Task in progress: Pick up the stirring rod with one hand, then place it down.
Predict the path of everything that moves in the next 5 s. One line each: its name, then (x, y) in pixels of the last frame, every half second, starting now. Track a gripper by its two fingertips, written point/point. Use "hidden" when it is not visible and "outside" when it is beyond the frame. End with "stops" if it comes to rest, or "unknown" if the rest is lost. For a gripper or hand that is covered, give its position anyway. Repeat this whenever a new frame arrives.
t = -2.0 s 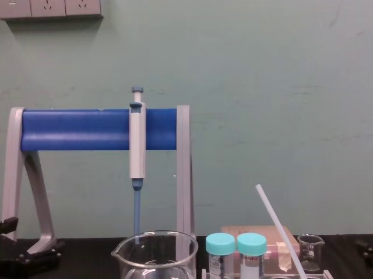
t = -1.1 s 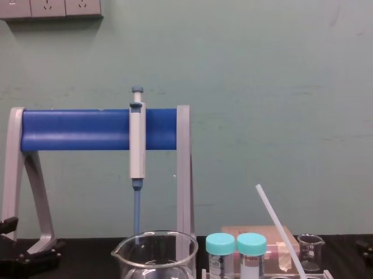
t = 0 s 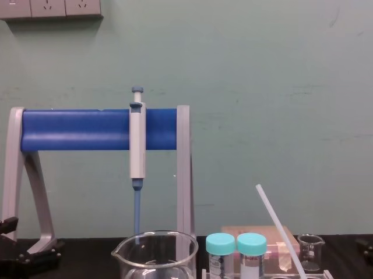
white stirring rod: (293, 256) (293, 256) (293, 256) (293, 256) (293, 256) (293, 256) (293, 256) (293, 256) (294, 256) (300, 256) (300, 243)
right black gripper: (358, 245)/(372, 223) (357, 225)/(372, 205) (329, 217)/(356, 198) (296, 215)/(326, 195) (266, 216)/(297, 198) (254, 217)/(285, 201) (254, 217)/(283, 203) (255, 217)/(282, 204) (260, 215)/(277, 206) (267, 213)/(273, 209) (270, 198)/(274, 195)

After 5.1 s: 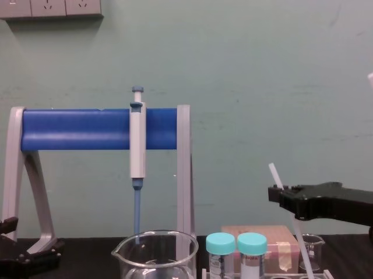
white stirring rod: (300, 240) (297, 216) (311, 149) (324, 145) (329, 147) (328, 149) (326, 151) (324, 152) (323, 151) (321, 157) (317, 179)
right black gripper: (270, 194)/(274, 192) (272, 166)/(277, 164) (290, 99)/(295, 97) (303, 96)/(309, 93) (306, 98)/(313, 96) (305, 101)/(312, 98) (303, 102)/(310, 100) (302, 103)/(308, 101) (300, 102)/(307, 100) (299, 108)/(305, 106) (293, 128)/(299, 126)

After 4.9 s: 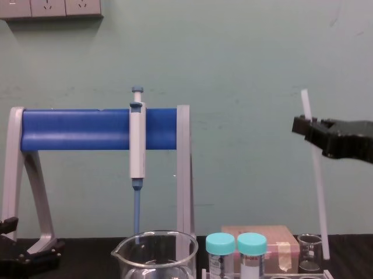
white stirring rod: (318, 174) (310, 195) (304, 207) (301, 223) (301, 239) (303, 248) (301, 252) (295, 255) (291, 256) stops
right black gripper: (294, 124)/(300, 122) (288, 145)/(294, 142) (283, 156)/(288, 153) (279, 172)/(284, 169) (278, 188)/(283, 185) (278, 198)/(283, 195) (274, 202)/(285, 197) (267, 203)/(290, 195) (266, 205)/(299, 196) (291, 211)/(328, 205) (316, 216)/(356, 214)

